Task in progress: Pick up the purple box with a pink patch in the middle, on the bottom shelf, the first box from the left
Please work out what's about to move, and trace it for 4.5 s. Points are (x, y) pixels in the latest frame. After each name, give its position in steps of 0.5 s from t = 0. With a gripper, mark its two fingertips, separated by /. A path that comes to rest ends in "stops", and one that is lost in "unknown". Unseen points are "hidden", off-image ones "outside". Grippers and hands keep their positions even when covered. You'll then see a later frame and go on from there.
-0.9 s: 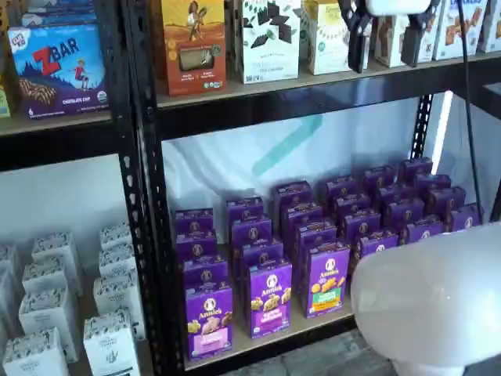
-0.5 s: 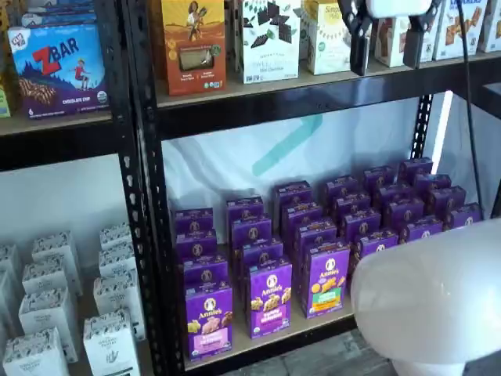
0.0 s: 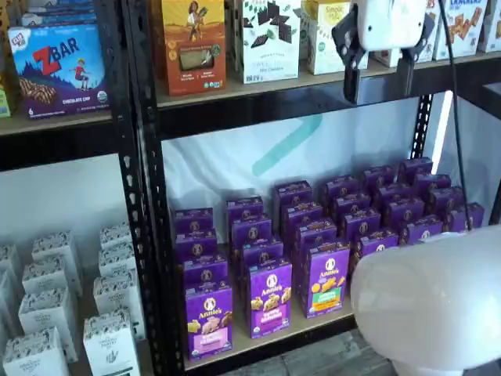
white gripper with black fingers: (352, 103)/(404, 96) (346, 149)/(395, 139) (329, 179)/(373, 172) (312, 211)/(353, 206) (298, 239)/(337, 233) (284, 257)/(323, 248) (271, 268)/(308, 258) (261, 273)/(297, 264) (254, 280)/(290, 271) (243, 287)/(278, 279)

